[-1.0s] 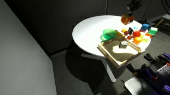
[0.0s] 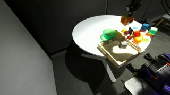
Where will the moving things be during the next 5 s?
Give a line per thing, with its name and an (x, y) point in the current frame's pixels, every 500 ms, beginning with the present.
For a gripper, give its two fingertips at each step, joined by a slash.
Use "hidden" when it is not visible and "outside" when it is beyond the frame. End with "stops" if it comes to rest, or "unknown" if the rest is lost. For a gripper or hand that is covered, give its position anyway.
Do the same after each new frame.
colorful soft number cube: (127, 20) (122, 22) (118, 23) (118, 24) (121, 26) (123, 28) (126, 29) (125, 31) (124, 32) (123, 35) (123, 39)
gripper: (130, 17)/(130, 17) (125, 18)/(125, 18) (122, 19)/(121, 19) (121, 22)/(121, 22) (126, 23)/(125, 23) (129, 25)/(129, 25) (130, 26)/(130, 26) (130, 26)/(130, 26) (127, 29)/(127, 29) (126, 32)/(126, 32) (126, 36)/(126, 36)

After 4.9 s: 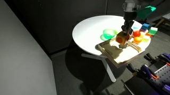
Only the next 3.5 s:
colorful soft number cube: (123, 38) (122, 40) (117, 43) (112, 46) (112, 47) stops
gripper: (126, 35)/(126, 35) (125, 37)/(125, 37) (124, 38)/(124, 38) (125, 37)/(123, 39) (127, 34)/(121, 38) (127, 33)/(120, 38) (126, 27)/(119, 31) (127, 20)/(120, 24)

